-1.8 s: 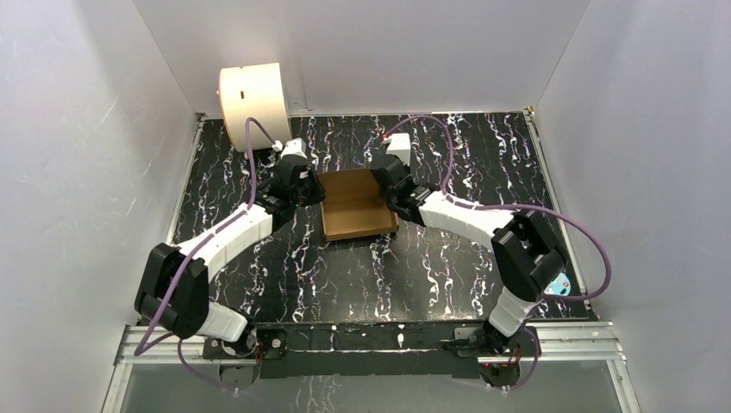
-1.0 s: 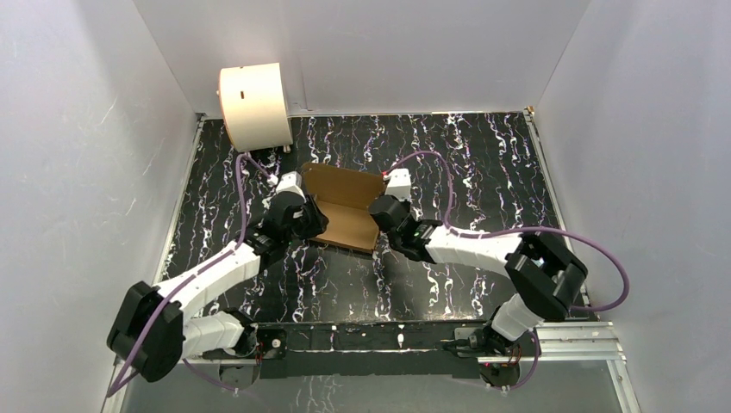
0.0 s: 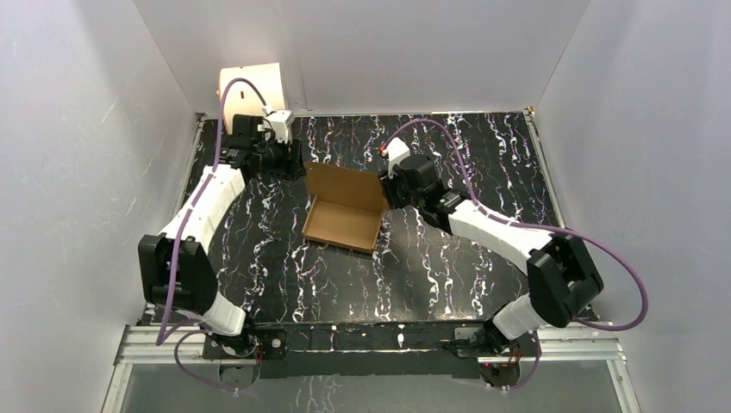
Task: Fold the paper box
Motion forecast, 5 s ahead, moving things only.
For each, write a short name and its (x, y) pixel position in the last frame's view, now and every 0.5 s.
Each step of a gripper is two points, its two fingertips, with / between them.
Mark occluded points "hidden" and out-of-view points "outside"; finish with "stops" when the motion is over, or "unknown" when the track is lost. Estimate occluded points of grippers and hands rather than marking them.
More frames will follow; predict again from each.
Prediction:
robot's left gripper: (287, 170)/(306, 173) (302, 170)/(313, 176) (310, 177)/(313, 180) (308, 171)/(313, 175) (307, 171)/(312, 175) (303, 178)/(308, 182) (306, 180)/(308, 181) (317, 183)/(320, 183) (319, 182)/(322, 182) (321, 187)/(323, 187) (319, 202)/(322, 201)
robot's right gripper: (384, 192)/(393, 187) (391, 190)/(391, 190) (391, 188)/(391, 188) (387, 190)/(387, 190) (384, 189)/(384, 189) (383, 189)/(383, 189) (384, 184)/(384, 184) (391, 176)/(391, 176) (392, 177)/(392, 177) (392, 183)/(392, 183) (393, 194)/(393, 194)

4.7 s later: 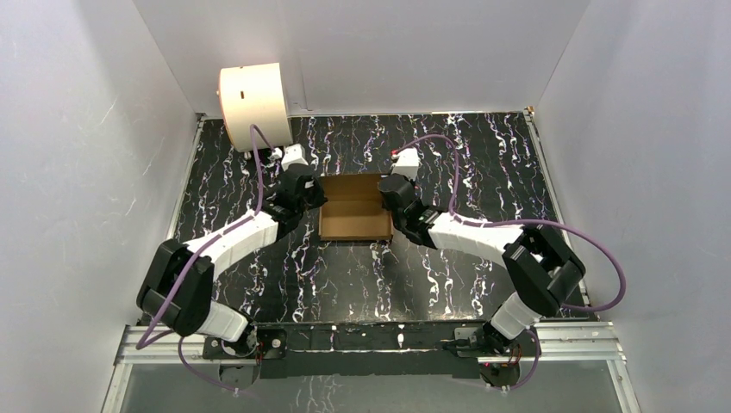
brown cardboard box: (355, 208) (356, 213) (356, 218) (355, 222) (354, 222) (355, 222) (357, 223) stops
robot's left gripper: (320, 191)/(323, 191) (318, 210)/(321, 209) (319, 217)/(322, 215) (311, 235)/(319, 232) (295, 237)/(311, 230) (294, 200)/(315, 195) (312, 221)/(325, 219) (312, 234)/(327, 231) (318, 237)/(327, 235) (322, 235)/(329, 233) (314, 235)/(324, 232)
robot's right gripper: (392, 187)/(392, 187) (393, 198)/(393, 198) (392, 205)/(392, 205) (397, 223)/(400, 223) (400, 216)/(415, 213) (388, 179)/(403, 174) (383, 201)/(396, 195) (388, 220)/(400, 215) (386, 224)/(397, 219) (388, 226)/(395, 224) (389, 232)/(398, 229)

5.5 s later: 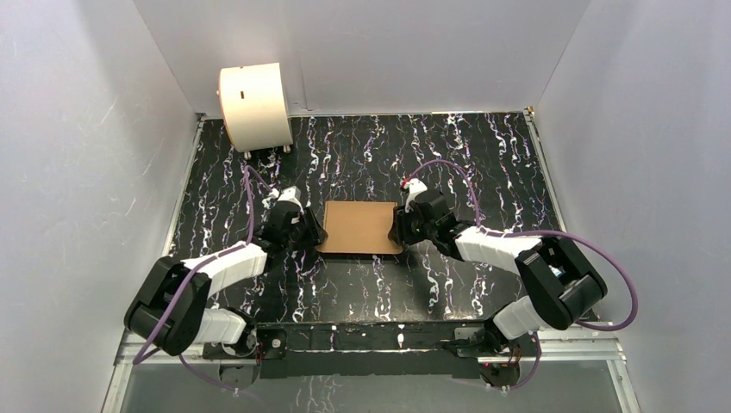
brown cardboard box: (360, 228) (357, 231) (357, 231) (357, 231) (358, 230) (357, 230) (355, 230) (356, 221) (354, 216) stops
robot's left gripper: (315, 237)/(326, 234) (309, 233)/(320, 230) (291, 229)/(314, 220) (271, 245)/(295, 228) (266, 249)/(290, 231) (264, 232)/(288, 214) (258, 212)/(286, 198) (267, 207)/(298, 200) (277, 213)/(307, 209) stops
robot's right gripper: (389, 235)/(398, 232) (385, 242)/(396, 237) (372, 242)/(387, 228) (355, 261)/(362, 239) (357, 253)/(359, 241) (358, 245)/(358, 245) (352, 241)/(352, 241) (362, 218)/(362, 218) (356, 218)/(356, 218) (354, 203)/(354, 203) (355, 214)/(355, 214)

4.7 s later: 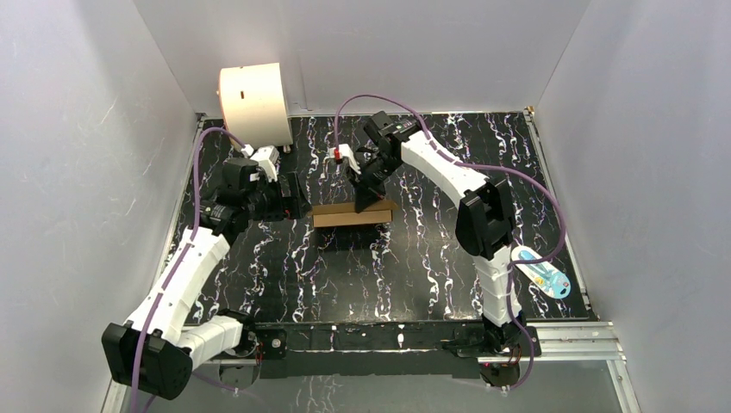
robot's left gripper: (281, 209)/(311, 207) (282, 212)/(312, 210) (284, 210)/(313, 209) (287, 211)/(315, 209) (287, 207)/(316, 207) (291, 199)/(317, 202) (299, 200)/(315, 202) (307, 203)/(316, 204) (314, 202)/(317, 202) stops
robot's right gripper: (356, 210)/(356, 210) (354, 214)/(354, 214) (354, 209)/(354, 205) (353, 201)/(355, 191) (353, 189)/(357, 174) (387, 191)/(401, 177) (391, 194)/(400, 187) (390, 199)/(393, 196) stops

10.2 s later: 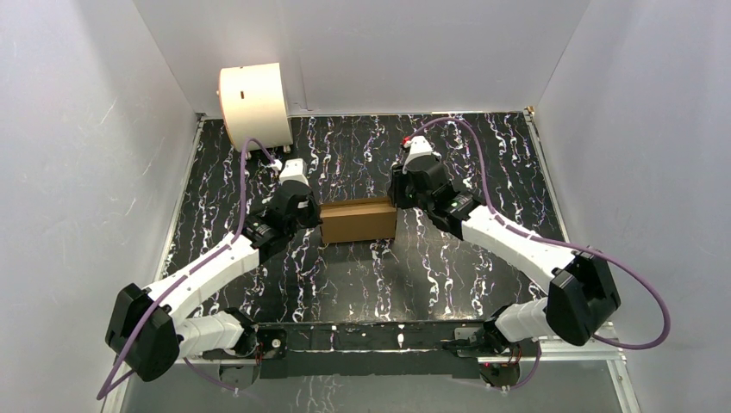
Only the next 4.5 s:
brown cardboard box: (358, 220) (359, 222) (359, 225) (358, 225) (358, 225) (358, 226) (358, 228) (359, 230) (358, 233) (358, 236)
robot's left gripper: (317, 210)/(320, 210) (318, 211)/(320, 210) (315, 216)/(325, 214) (304, 220)/(327, 213) (303, 215)/(317, 203) (314, 219)/(319, 213) stops
robot's right gripper: (389, 192)/(397, 190) (387, 198)/(394, 196) (389, 204)/(396, 202) (388, 204)/(395, 202) (388, 206)/(396, 203) (388, 206)/(396, 203) (390, 208)/(401, 204) (401, 215)/(410, 212) (401, 218)/(414, 217) (401, 221)/(414, 224)

